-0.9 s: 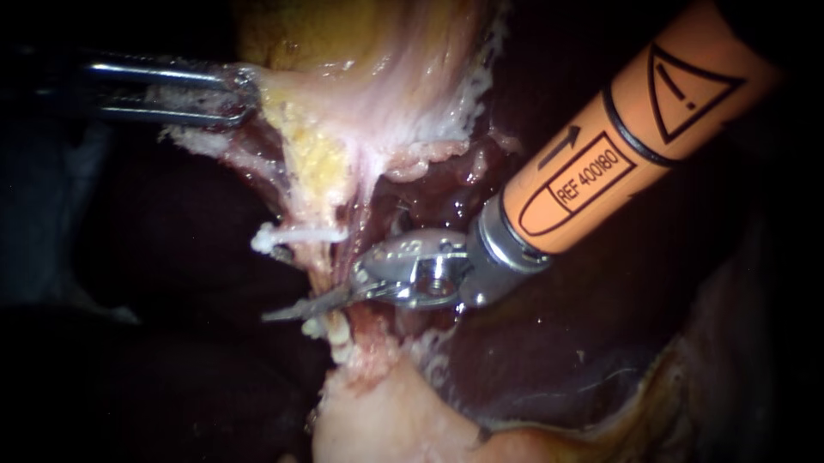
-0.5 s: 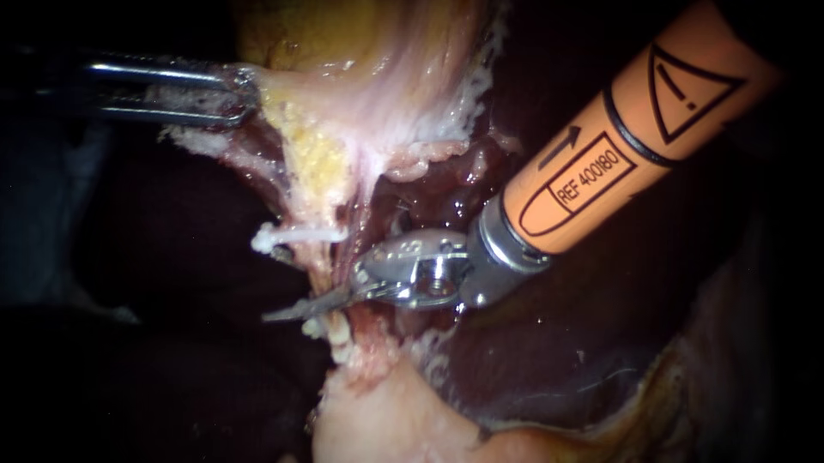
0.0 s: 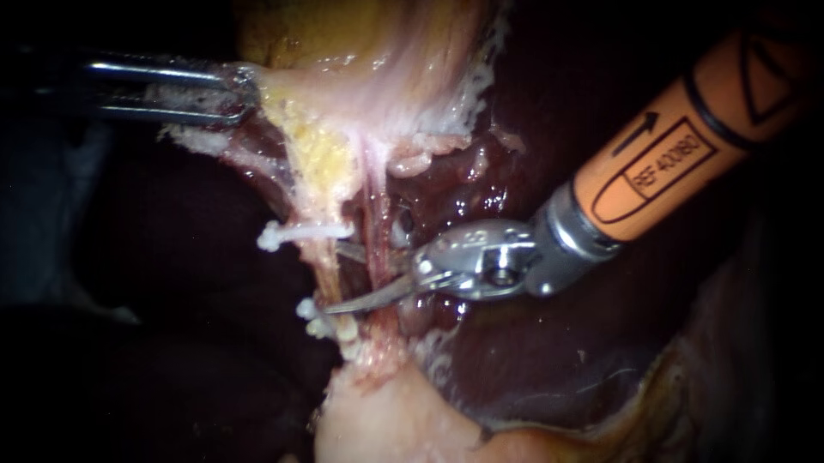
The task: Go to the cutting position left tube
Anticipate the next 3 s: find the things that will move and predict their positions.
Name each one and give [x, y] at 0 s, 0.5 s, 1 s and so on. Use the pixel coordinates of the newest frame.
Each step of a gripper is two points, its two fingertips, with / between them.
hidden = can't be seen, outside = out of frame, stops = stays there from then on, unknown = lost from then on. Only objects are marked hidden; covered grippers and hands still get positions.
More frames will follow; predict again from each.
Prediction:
right gripper: [328, 246]/[323, 310] [386, 244]/[384, 311] [388, 257]/[386, 329] [366, 259]/[364, 327] [331, 258]/[327, 324] [291, 257]/[286, 323] [252, 256]/[246, 322]

